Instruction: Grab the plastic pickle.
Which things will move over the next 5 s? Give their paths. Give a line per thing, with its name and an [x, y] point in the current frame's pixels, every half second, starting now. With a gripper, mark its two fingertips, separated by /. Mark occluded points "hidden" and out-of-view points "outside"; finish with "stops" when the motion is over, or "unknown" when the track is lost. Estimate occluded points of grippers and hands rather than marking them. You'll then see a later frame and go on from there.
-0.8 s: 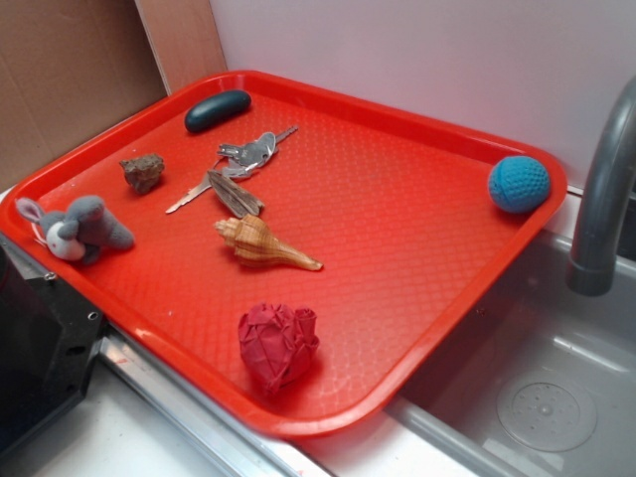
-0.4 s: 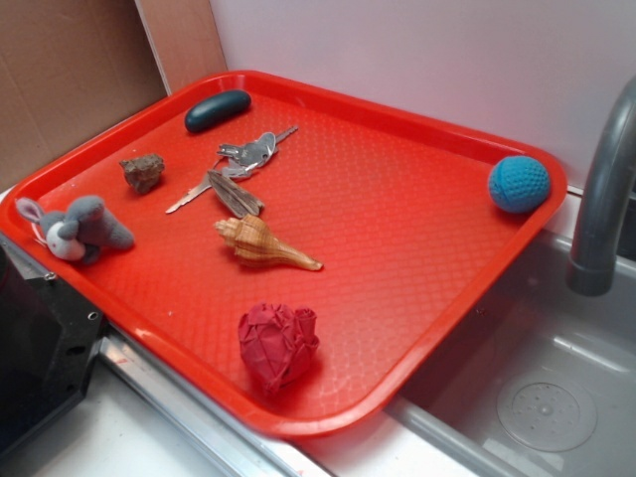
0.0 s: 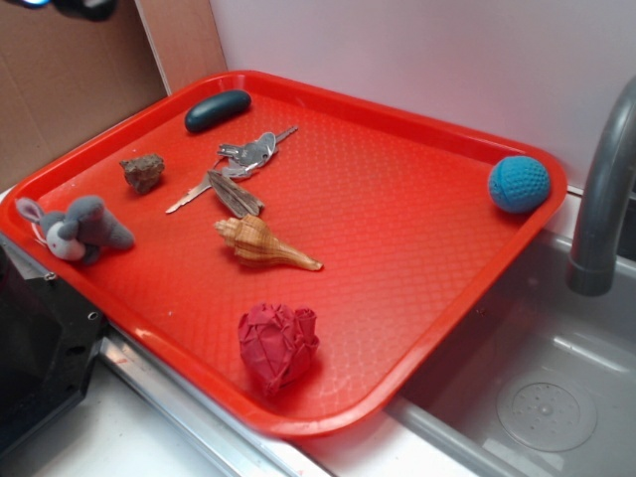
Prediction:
dark green plastic pickle: [218, 110] [218, 110] [218, 110] [218, 110] [216, 117] [215, 120] [215, 121] [215, 122] [216, 123] [200, 81] [184, 40]
bunch of silver keys: [237, 164] [237, 164] [237, 164] [237, 164] [234, 167] [232, 168] [231, 168] [231, 169] [231, 170] [228, 172] [226, 173]
robot's right gripper: [59, 10]/[112, 20] [140, 61]/[187, 75] [188, 76]/[232, 92] [216, 100]/[259, 115] [191, 135]/[226, 150] [178, 85]/[193, 92] [172, 66]/[196, 75] [206, 99]/[249, 115] [212, 122]/[254, 138] [206, 133]/[233, 144] [194, 66]/[226, 76]

